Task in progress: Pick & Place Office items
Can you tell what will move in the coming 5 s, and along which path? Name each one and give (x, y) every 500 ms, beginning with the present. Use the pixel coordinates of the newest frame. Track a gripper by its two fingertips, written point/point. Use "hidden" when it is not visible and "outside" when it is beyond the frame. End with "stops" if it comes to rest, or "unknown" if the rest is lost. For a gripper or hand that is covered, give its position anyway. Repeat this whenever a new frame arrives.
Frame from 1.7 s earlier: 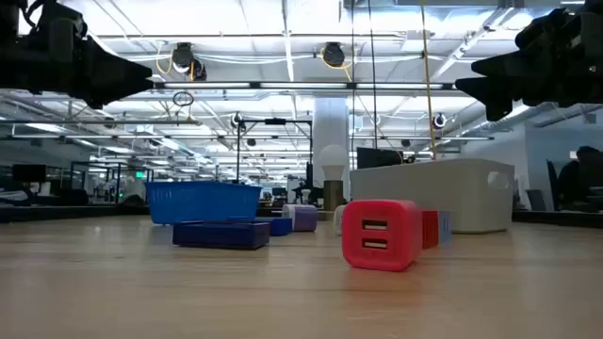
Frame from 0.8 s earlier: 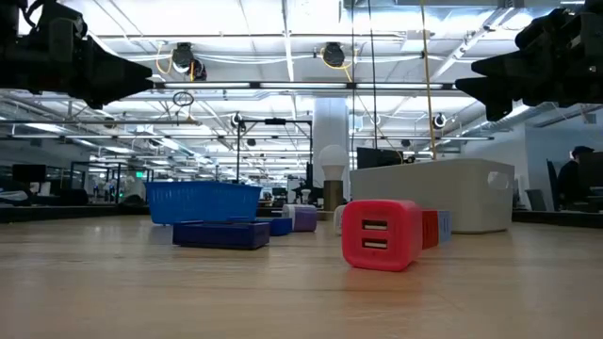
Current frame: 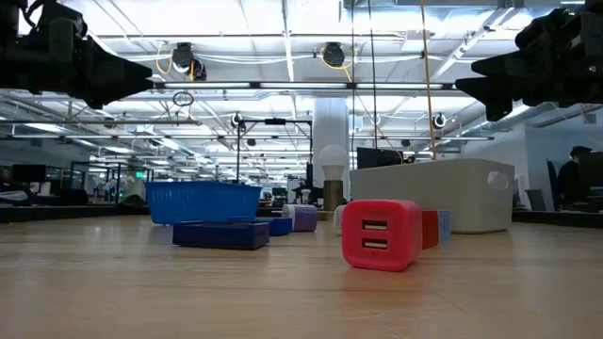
robot's left gripper: (151, 82)/(151, 73) (151, 82)/(151, 73) (151, 82)/(151, 73) (151, 82)/(151, 73) (152, 83)/(150, 70) (152, 87)/(148, 63) (151, 95)/(145, 75) (152, 98)/(149, 81) (149, 89)/(146, 83) (143, 84)/(142, 83) (137, 83)/(136, 82)
robot's right gripper: (469, 75)/(459, 89) (469, 75)/(459, 89) (469, 75)/(459, 89) (469, 75)/(459, 89) (469, 76)/(458, 88) (469, 72)/(458, 88) (469, 64)/(459, 81) (469, 64)/(458, 81) (460, 84)/(457, 91) (455, 105)/(455, 105) (454, 107)/(454, 107)

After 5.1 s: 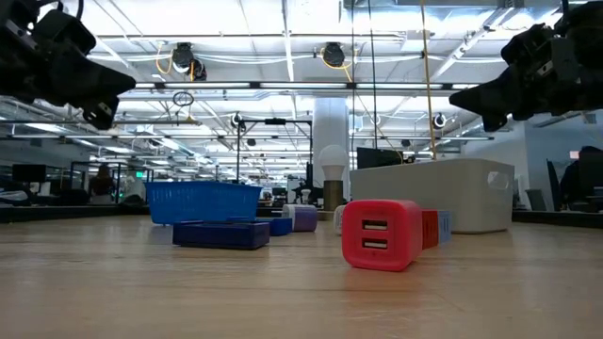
dark red box: (397, 230) (397, 230) (397, 230) (397, 230) (397, 230) (397, 230) (397, 230) (396, 227) (395, 219) (388, 200) (382, 108)
robot's left gripper: (135, 87)/(135, 87) (136, 105)/(136, 104) stops
robot's right gripper: (453, 104)/(453, 104) (447, 74)/(447, 74) (421, 49)/(421, 50) (425, 84)/(411, 86) (391, 81)/(368, 86) (408, 139)/(364, 132) (401, 178)/(351, 169) (400, 183)/(351, 173) (406, 202)/(357, 192) (395, 192)/(351, 184) (384, 91)/(346, 95)

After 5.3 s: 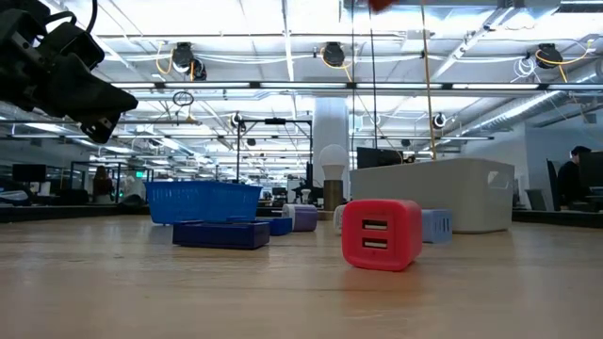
dark red box: (383, 0) hidden hidden (466, 80) (452, 79) (429, 114) hidden hidden hidden hidden hidden
white plastic bin: (433, 196) (433, 196) (433, 196) (433, 196) (433, 196) (434, 196) (435, 196) (445, 195) stops
robot's right gripper: outside outside (468, 31)/(455, 45) (461, 74)/(453, 82) (445, 75)/(441, 84) (422, 141)/(421, 138) (423, 184)/(419, 182) (433, 207)/(423, 199) (428, 204)/(418, 194) (417, 105)/(408, 110) (454, 30)/(446, 43)

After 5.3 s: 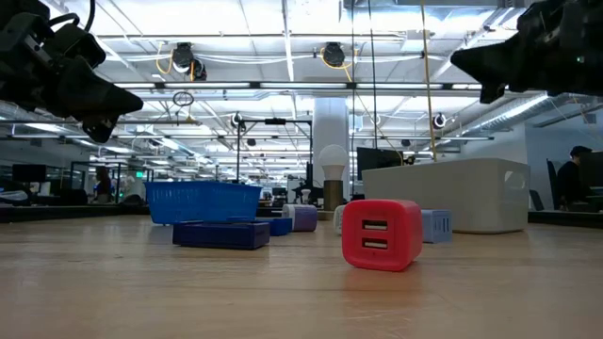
small blue box: (261, 226) (261, 226) (261, 226) (261, 226) (261, 226) (261, 226) (261, 226) (261, 226) (260, 219) (258, 207) (243, 114)
robot's left gripper: (142, 105)/(141, 103) (143, 113)/(141, 111) (161, 130)/(160, 128) (239, 125)/(238, 123) (265, 167)/(253, 171) (259, 179)/(239, 184) (262, 189)/(238, 195) (259, 208)/(235, 214) (264, 224)/(242, 229) (260, 218)/(250, 220) (258, 103)/(247, 98)
robot's right gripper: (453, 64)/(453, 65) (451, 73)/(451, 73) (450, 76)/(450, 77) (448, 86)/(448, 87) (448, 88)/(448, 88) (448, 90)/(447, 90) (447, 90)/(447, 90) (446, 92)/(446, 93) stops

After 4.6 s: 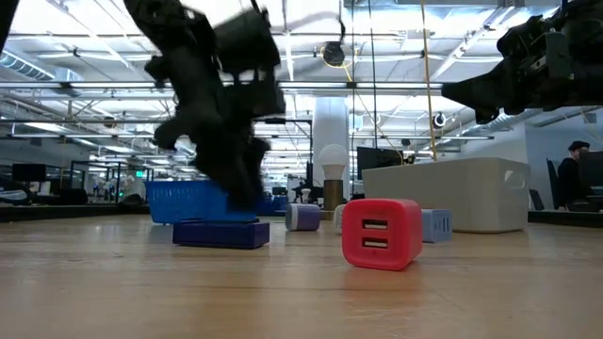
small blue box: (257, 204) (238, 81) (186, 53) (166, 73) (158, 100) (165, 109) (188, 118) (215, 151) hidden hidden hidden
robot's left gripper: (261, 195)/(252, 196) (249, 80)/(238, 74) (194, 62)/(183, 56) (170, 78)/(166, 73) (164, 101)/(162, 97) (167, 109)/(170, 104) (189, 119)/(196, 115) (211, 170)/(219, 168) (203, 198)/(213, 197) stops

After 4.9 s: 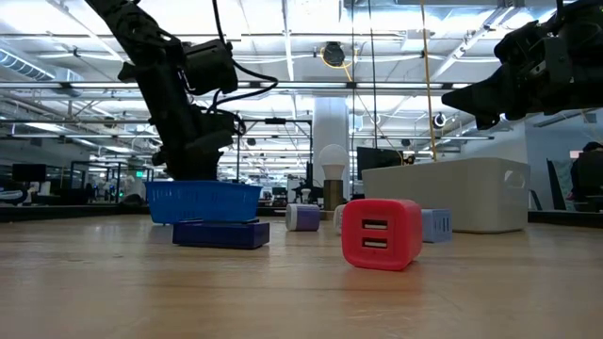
robot's left gripper: (205, 198)/(214, 198) (215, 179)/(223, 178) (212, 49)/(209, 43) (167, 48)/(166, 48) (156, 86)/(155, 86) (155, 104)/(155, 103) (155, 96)/(155, 96) (147, 92)/(147, 92) (146, 100)/(145, 99) stops
robot's right gripper: (445, 101)/(445, 101) (445, 101)/(445, 101) (446, 102)/(445, 102) (446, 102)/(445, 102) (446, 102)/(445, 102) (446, 104)/(446, 105) (446, 106)/(446, 106) (446, 107)/(446, 107) (447, 106)/(447, 106) (445, 85)/(445, 85) (429, 79)/(419, 88)

